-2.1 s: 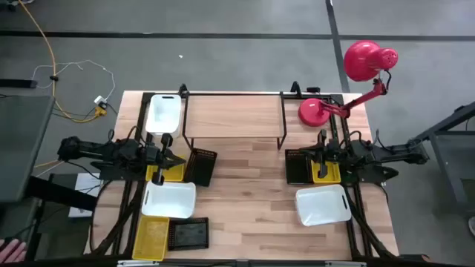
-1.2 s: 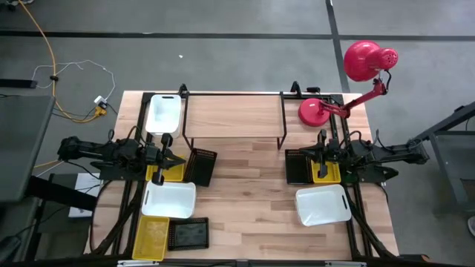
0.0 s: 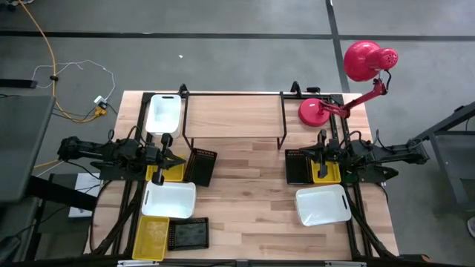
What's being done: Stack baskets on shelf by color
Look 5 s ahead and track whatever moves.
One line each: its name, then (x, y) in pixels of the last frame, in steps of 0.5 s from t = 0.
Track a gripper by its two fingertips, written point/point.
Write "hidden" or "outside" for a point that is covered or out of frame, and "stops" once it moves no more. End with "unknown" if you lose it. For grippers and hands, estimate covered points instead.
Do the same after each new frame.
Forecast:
black mesh basket: (299, 166) (299, 166) (299, 166) (299, 166) (299, 166) (299, 166) (299, 166) (300, 166) (298, 160) (283, 135) (268, 110)
robot's right gripper: (299, 150)/(299, 150) (299, 150)/(299, 150) (321, 126)/(321, 126) (303, 145)/(304, 142) (286, 166)/(292, 163) (285, 169)/(293, 167) (282, 162)/(290, 161) (282, 166)/(290, 165) (287, 165)/(290, 165) (278, 172)/(278, 172) (254, 113)/(254, 113)

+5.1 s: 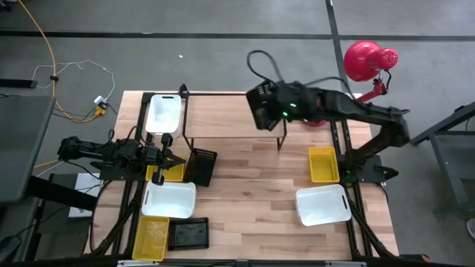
black mesh basket: (265, 105) (265, 114) (267, 115) (266, 114) (265, 114) (265, 114) (265, 114) (264, 113) stops
robot's right gripper: (254, 108)/(254, 108) (255, 116)/(255, 116) (254, 114)/(254, 114) (249, 109)/(258, 107) (268, 105)/(277, 100) (269, 103)/(276, 99) (269, 104)/(276, 100) (274, 100)/(274, 100) (275, 99)/(275, 99) (274, 102)/(274, 102) (273, 103)/(275, 103)

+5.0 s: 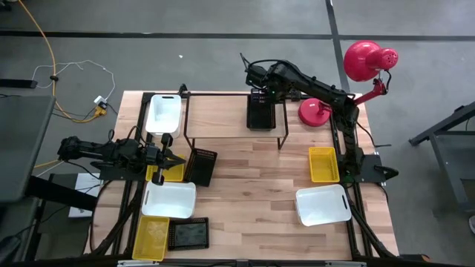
robot's left gripper: (186, 162)/(186, 162) (185, 162)/(185, 162) (185, 162)/(185, 162) (185, 162)/(185, 162) (174, 136)/(174, 136) (190, 150)/(187, 152) (215, 173)/(215, 176) (195, 168)/(202, 169) (191, 158)/(199, 160) (188, 154)/(196, 156) (187, 160)/(195, 163)
robot's right gripper: (273, 103)/(275, 103) (272, 99)/(282, 98) (293, 119)/(302, 114) (288, 151)/(291, 146) (285, 144)/(285, 137) (280, 140)/(282, 135) (278, 147)/(279, 141) stops

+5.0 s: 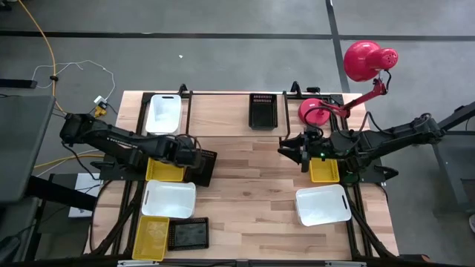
black mesh basket: (200, 167) (201, 167) (204, 169) (217, 160) (243, 131) (261, 108) (263, 107) (265, 107) (264, 110) stops
robot's left gripper: (187, 160)/(195, 163) (187, 160)/(195, 162) (194, 162)/(195, 162) (205, 156)/(205, 156) (235, 115)/(235, 115) (254, 102)/(254, 102) (253, 99)/(253, 99) (251, 101)/(252, 101) (252, 98)/(256, 98) (233, 88)/(233, 93) (200, 118)/(200, 124)
robot's right gripper: (278, 150)/(279, 143) (278, 148)/(279, 142) (278, 149)/(279, 142) (278, 146)/(279, 140) (279, 142)/(279, 136) (280, 141)/(280, 135) (280, 141)/(280, 134) (279, 141)/(280, 135) (279, 139)/(280, 133) (283, 129)/(284, 122) (283, 130)/(284, 123)

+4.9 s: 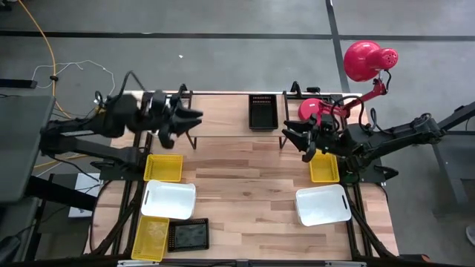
black mesh basket: (189, 234) (189, 234) (189, 234) (189, 234) (189, 234) (189, 234) (189, 234) (189, 234) (189, 234) (197, 226) (207, 217)
robot's left gripper: (203, 115)/(202, 121) (201, 122)/(200, 128) (204, 130)/(203, 137) (224, 156)/(223, 167) (231, 182)/(228, 195) (221, 197)/(217, 209) (209, 215)/(205, 226) (207, 213)/(205, 224) (206, 215)/(204, 225) (205, 218)/(205, 223) (218, 207)/(218, 207)
robot's right gripper: (283, 130)/(284, 123) (282, 130)/(284, 122) (282, 131)/(284, 123) (281, 141)/(281, 132) (281, 143)/(281, 133) (280, 144)/(280, 135) (280, 145)/(280, 136) stops

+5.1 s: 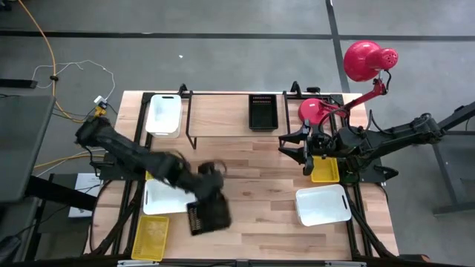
black mesh basket: (209, 215) (230, 132) (260, 109) (262, 103) (261, 107) (264, 109) (265, 110) (265, 110) (265, 112) (264, 107) (263, 111)
robot's left gripper: (224, 193)/(224, 193) (214, 100)/(214, 100) (249, 92)/(249, 92) (248, 89)/(248, 89) (250, 89)/(250, 89) (253, 91)/(253, 91) (254, 90)/(254, 90) (256, 91)/(256, 91) (256, 91)/(257, 92) (253, 87)/(255, 88) (248, 80)/(255, 81)
robot's right gripper: (279, 148)/(279, 138) (279, 140)/(280, 132) (281, 132)/(283, 124) (280, 134)/(283, 126) (280, 134)/(283, 126) (280, 134)/(283, 125) (280, 134)/(283, 125) (280, 134)/(283, 125) (280, 134)/(283, 125) (280, 134)/(283, 125) (283, 127)/(286, 119)

